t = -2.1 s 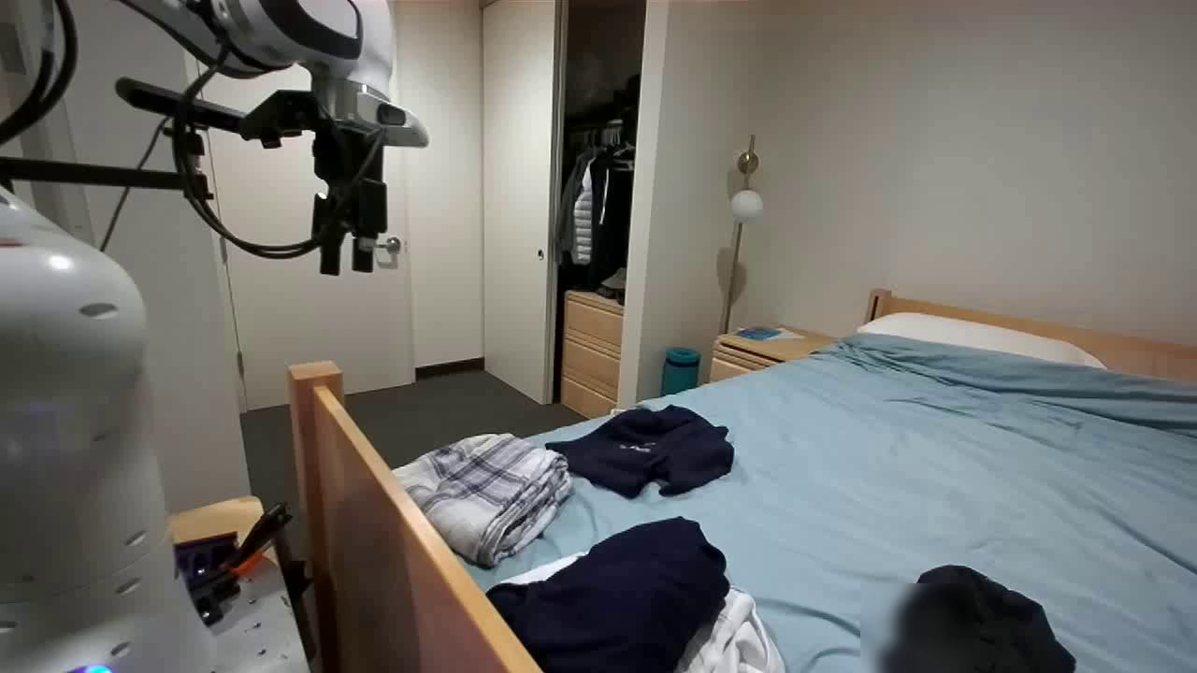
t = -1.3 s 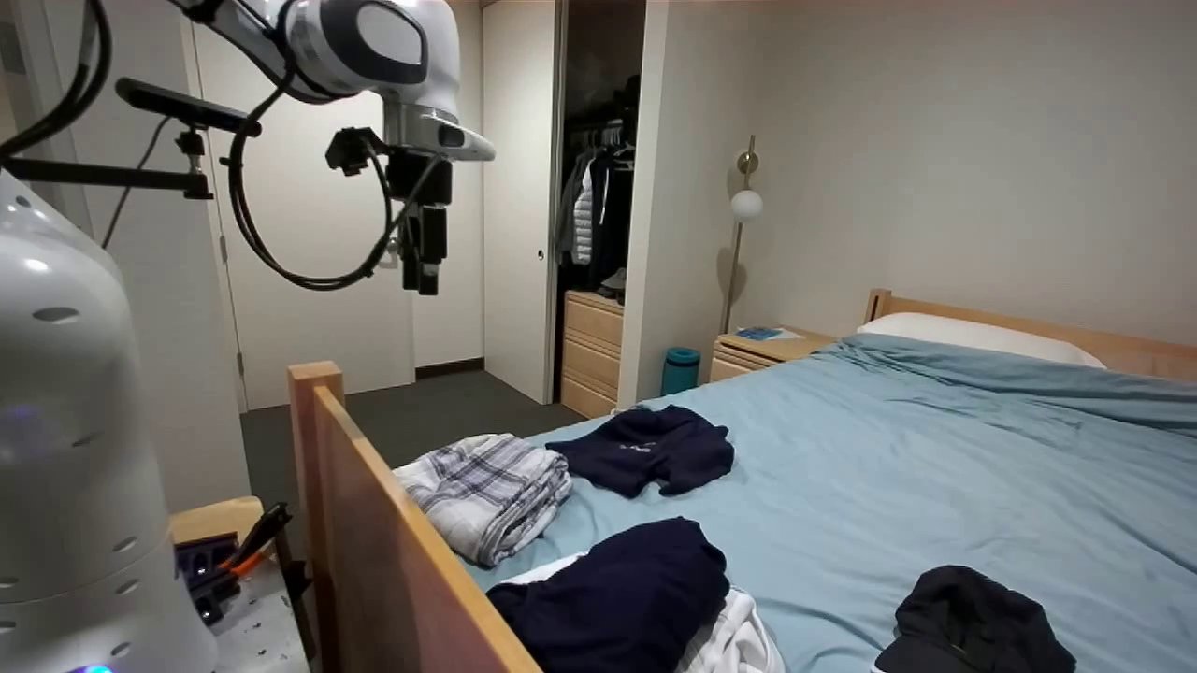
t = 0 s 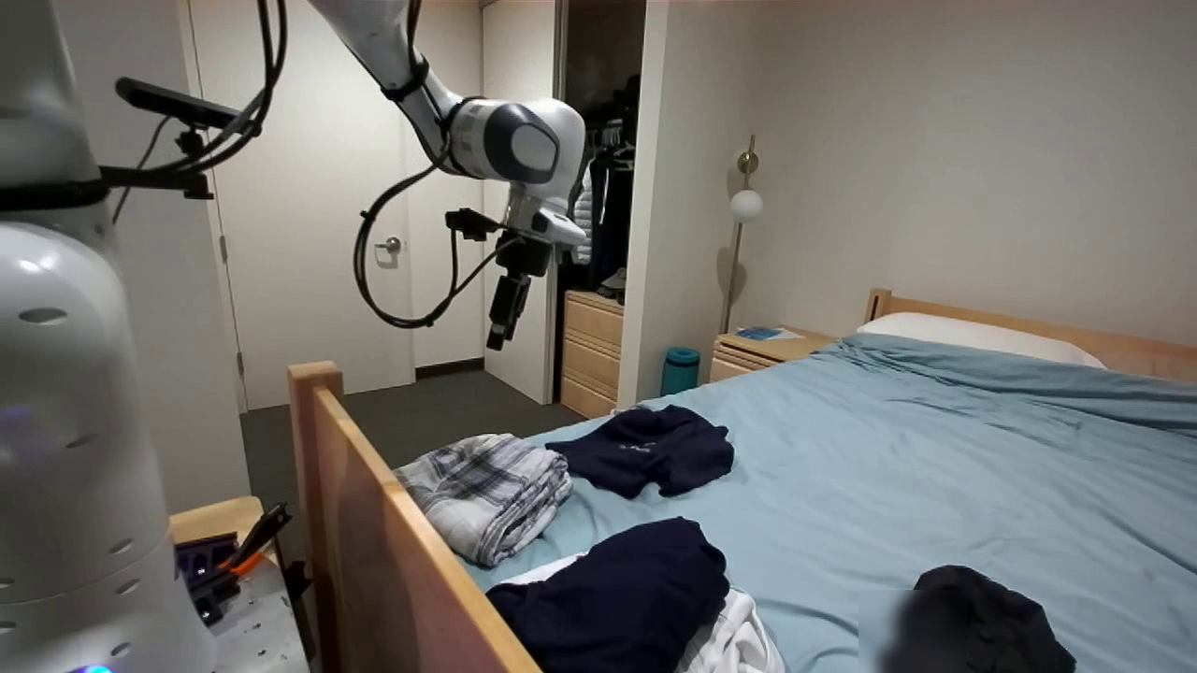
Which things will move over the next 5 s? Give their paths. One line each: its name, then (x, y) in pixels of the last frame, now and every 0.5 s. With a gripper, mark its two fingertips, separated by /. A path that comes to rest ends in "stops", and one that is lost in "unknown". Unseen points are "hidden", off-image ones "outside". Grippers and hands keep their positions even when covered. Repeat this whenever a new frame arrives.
grey and white plaid garment: (486, 494) (486, 494) (486, 494) (486, 494) (486, 494) (486, 494) (486, 494) (486, 494) (490, 490) (533, 465) (595, 428)
gripper: (495, 349)/(506, 340) (515, 395)/(525, 391) (514, 408)/(523, 413) (535, 407)/(540, 408) (533, 418)/(543, 421) (518, 443)/(530, 452) (500, 440)/(512, 452) (494, 453)/(499, 459) (507, 449)/(509, 450) (552, 410)/(554, 411) (602, 359)/(603, 360)

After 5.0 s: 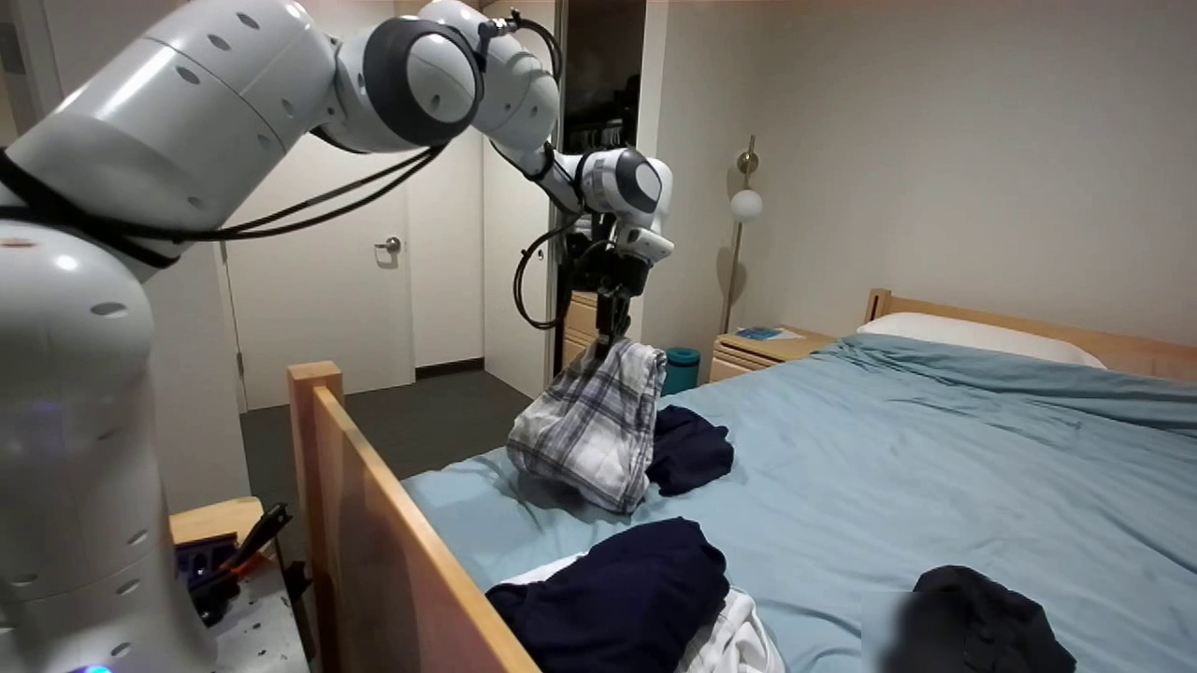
grey and white plaid garment: (595, 428) (610, 414) (625, 412) (628, 421) (628, 435) (627, 445) stops
gripper: (602, 359)/(603, 360) (624, 337)/(625, 338) (641, 339)/(642, 340) (656, 337)/(656, 338) (656, 336)/(651, 338) (647, 330)/(631, 338) (595, 329)/(582, 334) (566, 412)/(570, 409) (535, 453)/(557, 447) (520, 456)/(554, 449) (499, 430)/(536, 425)

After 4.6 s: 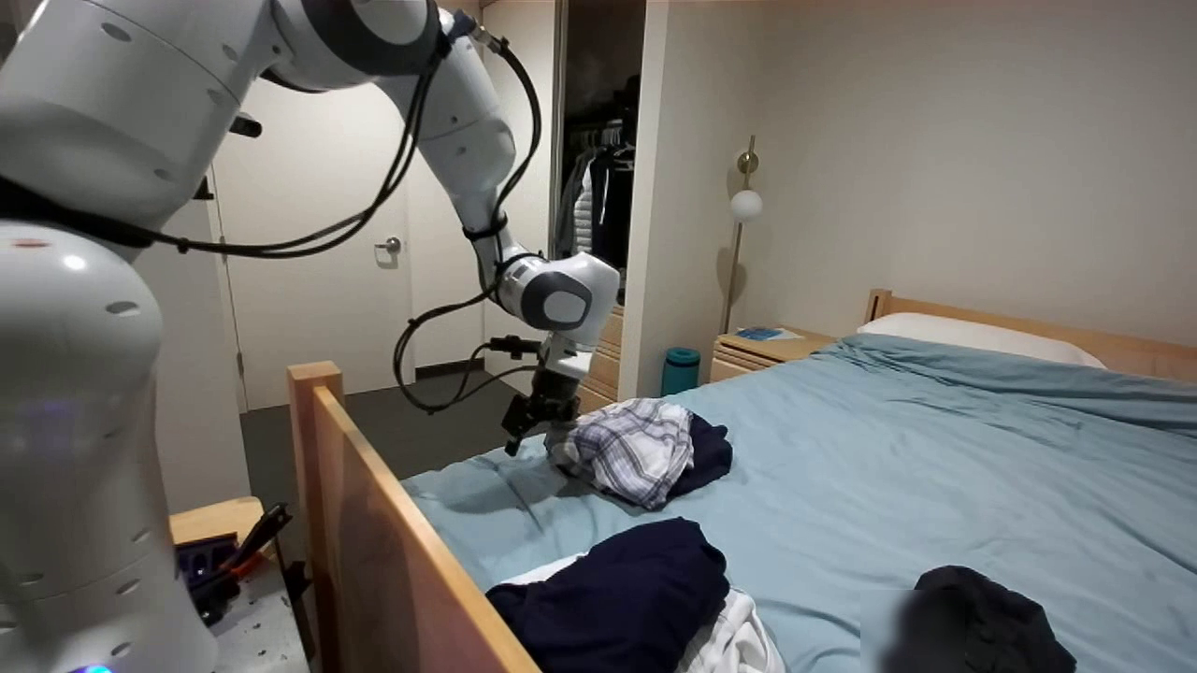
grey and white plaid garment: (627, 449) (623, 449) (626, 449) (629, 449) (632, 450) (632, 452) (631, 451) (631, 449) (630, 423) (633, 408) (637, 398)
gripper: (512, 453)/(547, 448) (502, 426)/(539, 421) (521, 449)/(566, 440) (551, 450)/(595, 432) (574, 453)/(613, 428) (586, 463)/(609, 447) (595, 456)/(598, 454) (601, 432)/(604, 430) (621, 344)/(623, 343) (625, 266)/(626, 266) (649, 249)/(649, 250)

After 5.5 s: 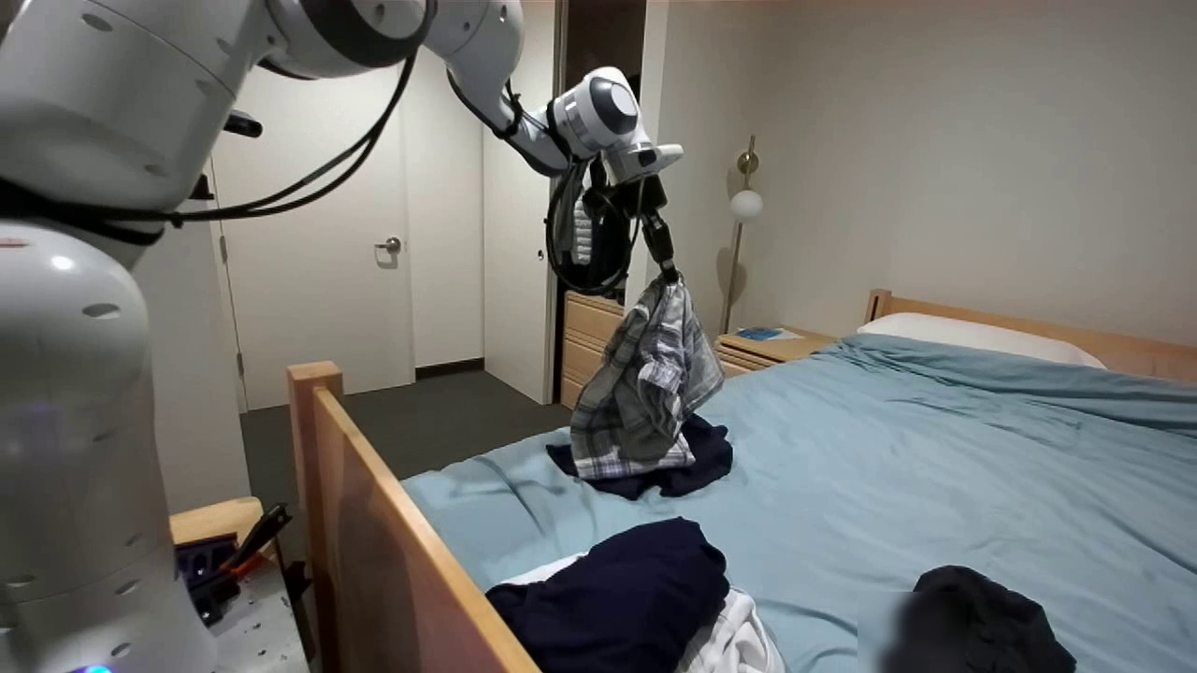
grey and white plaid garment: (641, 387) (633, 393) (625, 400) (617, 406) (614, 411) (611, 417) (604, 427) (591, 440) (580, 461) stops
gripper: (674, 280)/(673, 280) (658, 279)/(657, 279) (627, 287)/(626, 287) (624, 305)/(624, 305) (626, 330)/(627, 329) (595, 338)/(597, 338) (564, 367)/(567, 367) (526, 429)/(529, 430) (510, 505)/(537, 507) (484, 446)/(515, 445) (504, 369)/(516, 378)

